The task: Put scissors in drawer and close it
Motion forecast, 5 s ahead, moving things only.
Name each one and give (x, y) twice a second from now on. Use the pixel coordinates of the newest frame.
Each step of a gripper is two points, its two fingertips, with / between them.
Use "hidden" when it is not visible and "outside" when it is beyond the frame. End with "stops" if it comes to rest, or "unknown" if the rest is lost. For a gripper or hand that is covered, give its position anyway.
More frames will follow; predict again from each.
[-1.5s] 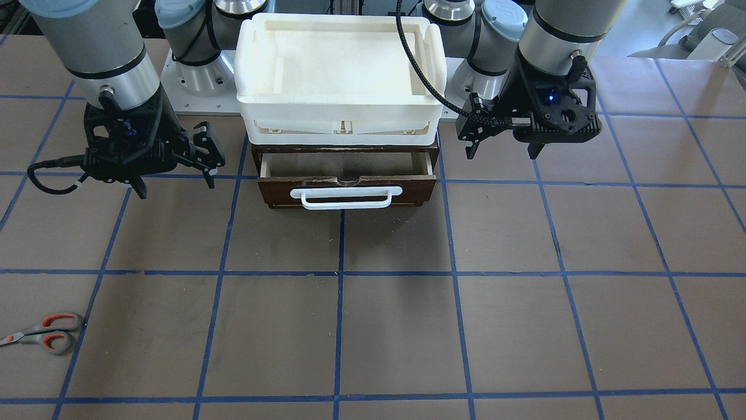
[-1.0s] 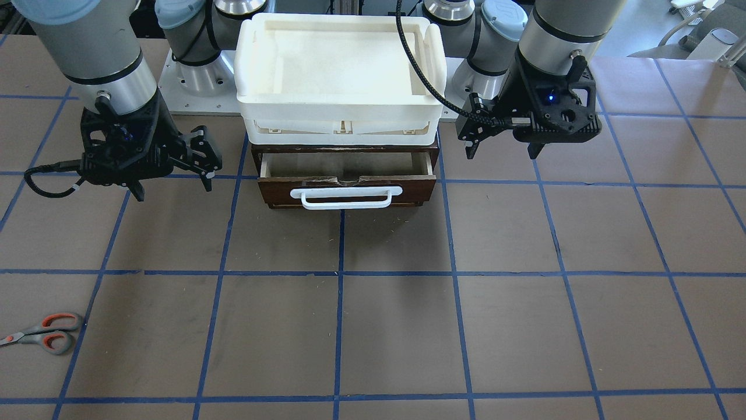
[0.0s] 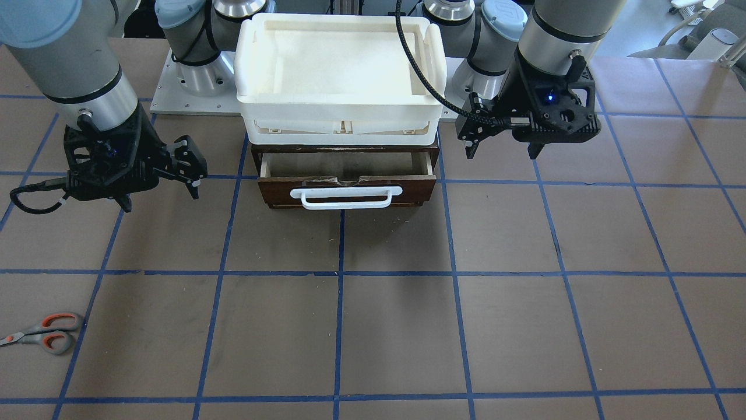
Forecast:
robot's left gripper: (528, 155)/(471, 155) (529, 164)/(471, 164) (531, 186)/(475, 188) (494, 199)/(452, 216) (443, 198)/(416, 233) (389, 196)/(375, 238) (354, 207)/(344, 251) (350, 194)/(341, 238) (349, 200)/(340, 244) (335, 229)/(324, 274) (332, 243)/(315, 287)
robot's right gripper: (193, 194)/(131, 206) (154, 200)/(90, 216) (135, 212)/(73, 239) (84, 240)/(30, 281) (42, 264)/outside (34, 280)/(7, 328) (28, 291)/(7, 339) (17, 309)/(0, 356) (24, 315)/(10, 360) (31, 313)/(18, 357) (34, 311)/(22, 355)

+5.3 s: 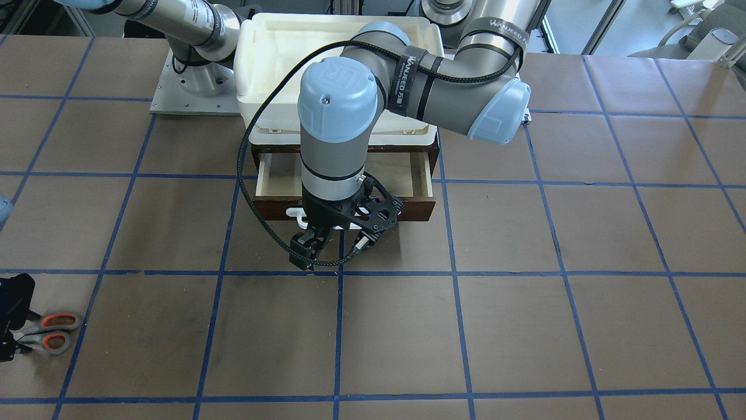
scissors with orange-grey handles: (34, 336) (26, 327) (19, 318) (26, 303) (44, 283) (63, 264) (71, 260) (83, 259) (110, 250) (144, 238) (209, 228)
wooden drawer with white handle: (345, 182) (345, 182) (345, 182) (345, 185) (344, 191) (344, 197) (342, 203) stops
robot's left gripper: (343, 228)/(311, 265) (368, 206)/(319, 215) (378, 186)/(331, 188) (373, 201)/(327, 203) (367, 220)/(318, 222) (376, 206)/(327, 210) (370, 222)/(323, 227) (369, 231)/(320, 235) (390, 213)/(336, 214) (451, 188)/(393, 187) (470, 165)/(412, 163)
robot's right gripper: (34, 316)/(25, 350) (27, 322)/(23, 338) (10, 318)/(6, 334) (4, 291)/outside (24, 265)/(19, 283) (51, 255)/(46, 273) (60, 253)/(56, 272) (73, 253)/(69, 271) (85, 249)/(81, 267) (139, 228)/(136, 245) (223, 210)/(221, 227)

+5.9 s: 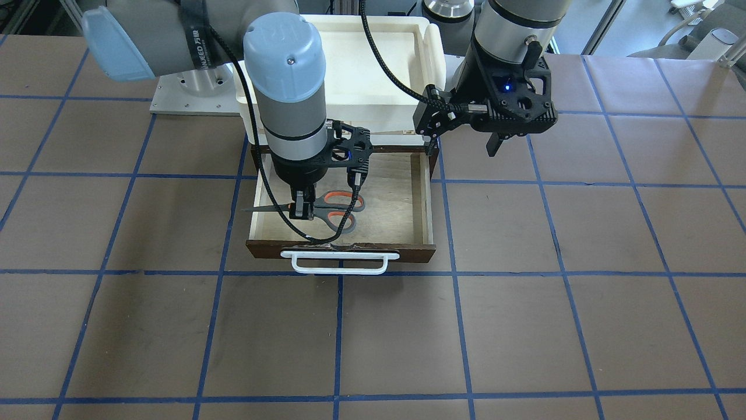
scissors with orange-grey handles: (318, 210) (329, 215) (339, 220) (346, 224) stops
robot's left gripper: (486, 152)/(429, 151) (489, 151)/(433, 151) (499, 152)/(443, 153) (502, 152)/(446, 153) (502, 151)/(447, 153) (502, 153)/(446, 154) (503, 153)/(447, 154) (502, 156)/(445, 154) (499, 168)/(441, 167) (467, 195)/(410, 194) (418, 251)/(364, 250)
robot's right gripper: (310, 199)/(308, 215) (336, 199)/(335, 213) (338, 198)/(336, 213) (339, 188)/(333, 225) (289, 195)/(256, 234) (224, 210)/(164, 232) (213, 197)/(149, 210) (210, 180)/(146, 191) (208, 169)/(144, 179) (191, 169)/(127, 176) (183, 169)/(119, 175)

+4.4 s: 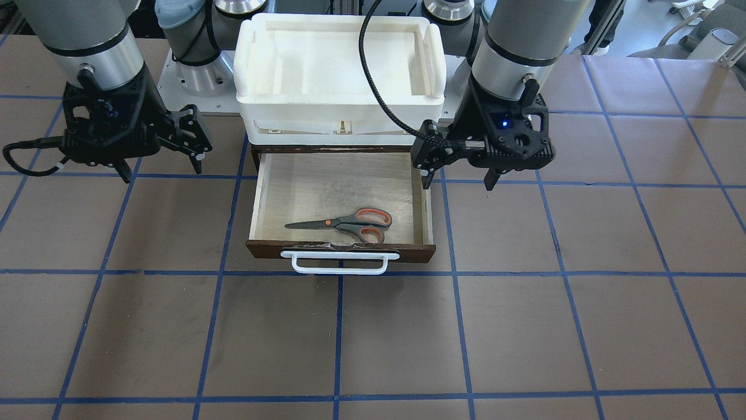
scissors with orange-grey handles: (346, 224) (346, 224) (346, 224) (346, 224) (346, 224) (346, 217) (347, 206) (347, 196) (347, 175) hidden hidden
wooden drawer with white handle: (342, 208) (342, 208) (342, 208) (342, 208) (342, 208) (342, 203) (344, 196) (345, 188) (345, 175) (345, 167) (346, 160)
robot's left gripper: (484, 185)/(427, 185) (432, 236)/(377, 234) (379, 283)/(326, 282) (363, 304)/(313, 304) (363, 305)/(316, 305) (365, 292)/(319, 292) (362, 276)/(316, 275) (368, 255)/(322, 254) (374, 231)/(330, 230) (374, 203)/(331, 202) (375, 187)/(333, 185)
robot's right gripper: (198, 169)/(134, 177) (184, 169)/(120, 175) (182, 168)/(118, 174) (180, 166)/(116, 172) (179, 166)/(115, 171) (179, 166)/(115, 171) (178, 167)/(114, 172) (176, 167)/(111, 172) (175, 167)/(111, 172) (172, 168)/(108, 172) (167, 168)/(103, 172)

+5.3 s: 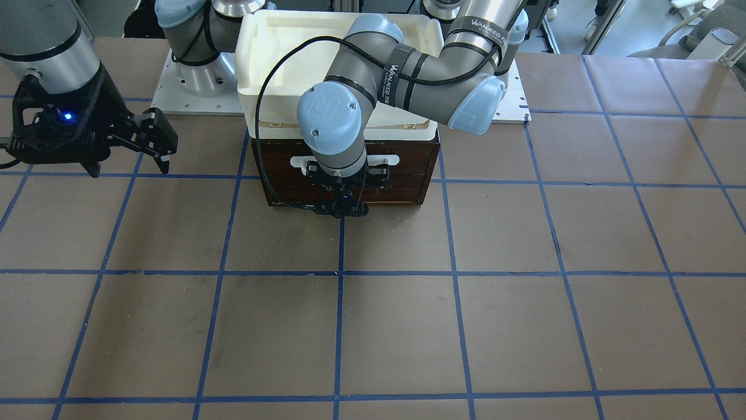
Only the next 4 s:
robot's left gripper: (375, 187)/(332, 185) (382, 207)/(331, 205) (402, 159)/(344, 158) (432, 110)/(375, 110) (492, 106)/(434, 104) (532, 109)/(473, 105) (534, 129)/(476, 126) (536, 142)/(476, 141) (535, 140)/(475, 139)
robot's right gripper: (165, 168)/(101, 171) (166, 168)/(102, 169) (169, 163)/(106, 163) (186, 152)/(124, 155) (194, 148)/(133, 151) stops

